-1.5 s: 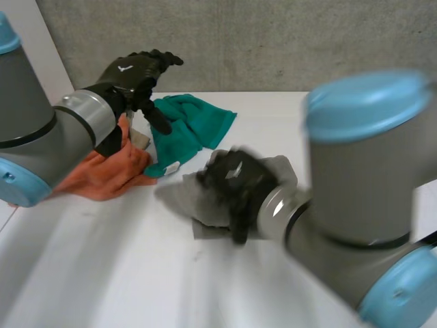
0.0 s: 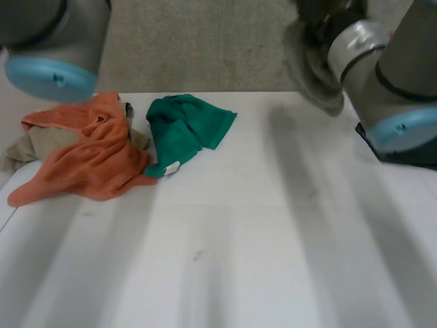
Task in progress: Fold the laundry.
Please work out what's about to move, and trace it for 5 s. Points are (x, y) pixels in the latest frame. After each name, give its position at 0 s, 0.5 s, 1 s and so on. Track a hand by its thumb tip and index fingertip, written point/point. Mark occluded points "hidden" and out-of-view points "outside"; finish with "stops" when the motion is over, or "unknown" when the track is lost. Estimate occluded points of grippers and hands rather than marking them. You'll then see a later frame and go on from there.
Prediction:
grey towel: (320, 68) (303, 132) (296, 168) (215, 179) (217, 182) (216, 95) (218, 89) (229, 152) (242, 161) (242, 161) (266, 205)
left robot hand: outside outside (245, 203)/(251, 174) (145, 123)/(154, 108) (137, 122)/(149, 108) outside (115, 68)/(123, 60) (130, 148)/(135, 139) (127, 147)/(134, 137) (122, 148)/(128, 138) (102, 241)/(113, 224)
right robot hand: (315, 42)/(304, 24) (300, 88)/(286, 68) (293, 111)/(279, 91) (273, 241)/(244, 216) (282, 212)/(249, 187) (343, 73)/(325, 61) (331, 113)/(321, 99) (322, 193)/(306, 152) (348, 180)/(317, 150) (361, 180)/(343, 165) (427, 236)/(412, 223)

